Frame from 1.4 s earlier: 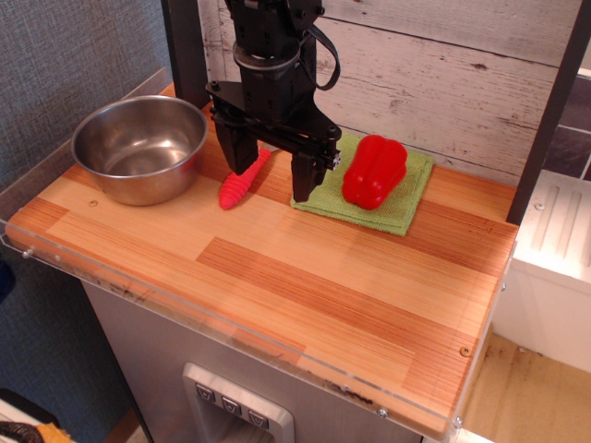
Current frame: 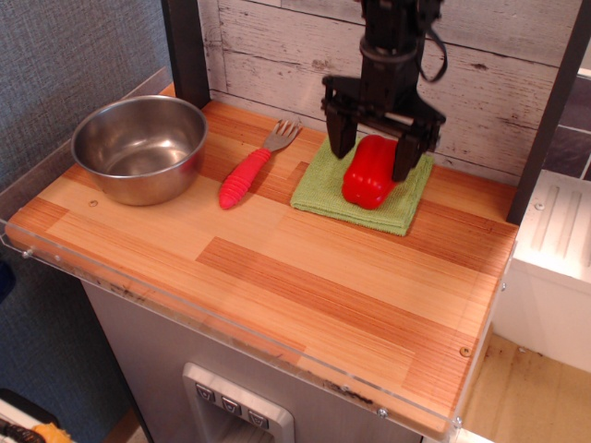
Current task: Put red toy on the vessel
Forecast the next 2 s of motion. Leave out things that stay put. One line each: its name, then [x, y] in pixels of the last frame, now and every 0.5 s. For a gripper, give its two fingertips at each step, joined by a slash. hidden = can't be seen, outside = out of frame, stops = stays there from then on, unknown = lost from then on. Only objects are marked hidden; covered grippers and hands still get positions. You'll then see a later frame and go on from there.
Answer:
red toy bell pepper: [374, 172] [320, 129] [266, 86] [197, 84] [149, 100]
black robot gripper: [341, 156]/[399, 179] [287, 129]/[346, 147] [232, 101]/[293, 115] [165, 106]/[223, 118] [120, 121]/[174, 134]

